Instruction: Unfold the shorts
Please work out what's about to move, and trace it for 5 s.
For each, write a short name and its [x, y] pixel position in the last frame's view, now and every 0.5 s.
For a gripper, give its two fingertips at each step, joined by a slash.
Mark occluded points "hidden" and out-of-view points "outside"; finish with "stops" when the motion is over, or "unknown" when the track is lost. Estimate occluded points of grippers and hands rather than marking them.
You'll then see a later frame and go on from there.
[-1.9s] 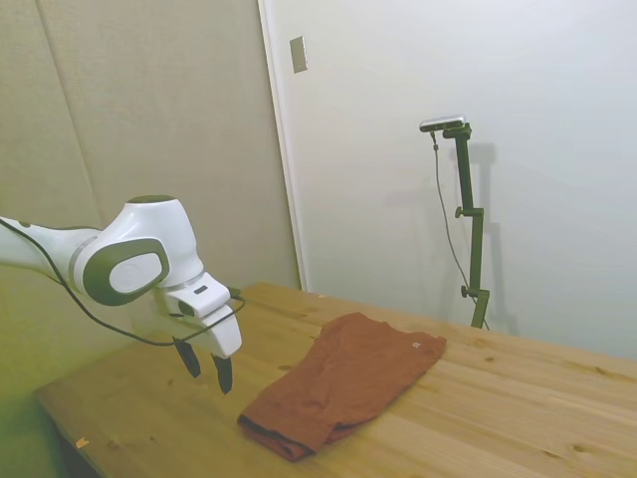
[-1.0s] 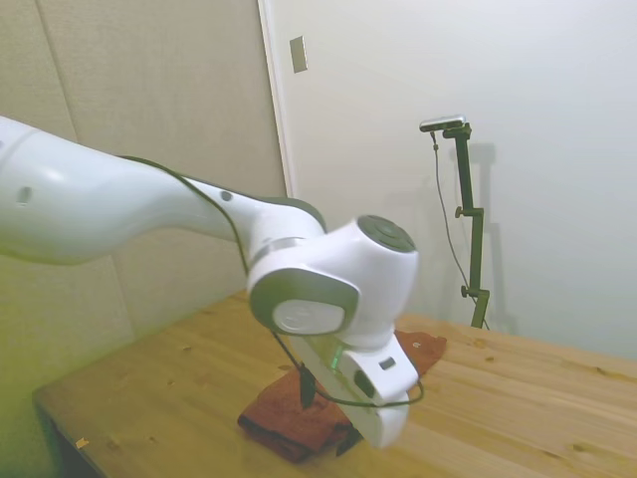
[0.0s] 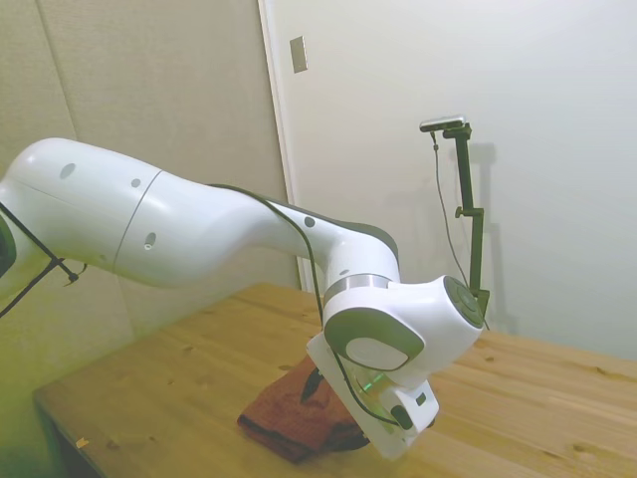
rust-red shorts: [342, 383] [342, 383] [342, 383] [341, 383] [340, 382] [334, 382] [323, 380] [318, 380] [314, 379] stops
gripper: [336, 448]/[307, 404] [330, 447]/[301, 405] [327, 444]/[301, 408] [320, 436]/[307, 417] [315, 425]/[315, 424] [283, 364]/[283, 364] [245, 342]/[245, 342] [221, 345]/[221, 345] [216, 344]/[216, 344] [215, 331]/[210, 328] [293, 327]/[277, 315]

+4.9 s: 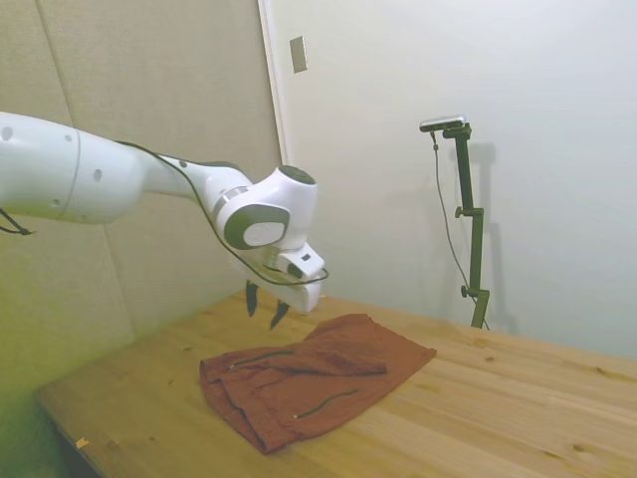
gripper: [269, 326]/[254, 315] [353, 348]/[333, 324] [381, 380]/[370, 351] [377, 380]/[366, 353] [375, 377]/[367, 357] [373, 375]/[369, 366] [361, 354]/[361, 354] [334, 309]/[334, 309] [314, 288]/[314, 288] [303, 283]/[303, 283] [297, 285]/[297, 285]

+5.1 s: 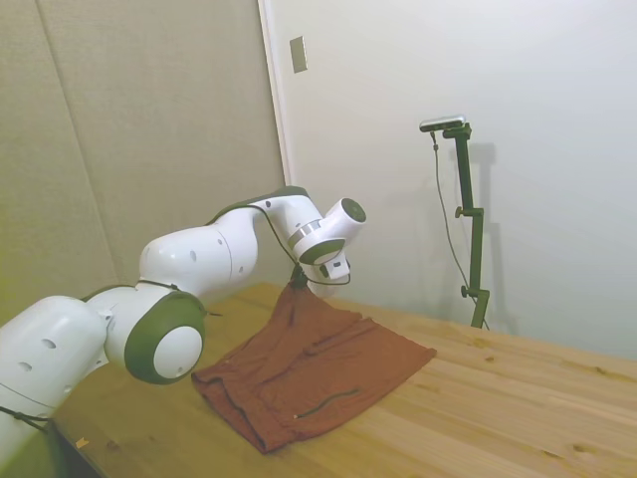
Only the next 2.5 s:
gripper: [295, 284]/[295, 284] [284, 286]/[284, 286] [281, 286]/[278, 280] [319, 297]/[308, 285] [313, 290]/[293, 279] [290, 297]/[269, 286]

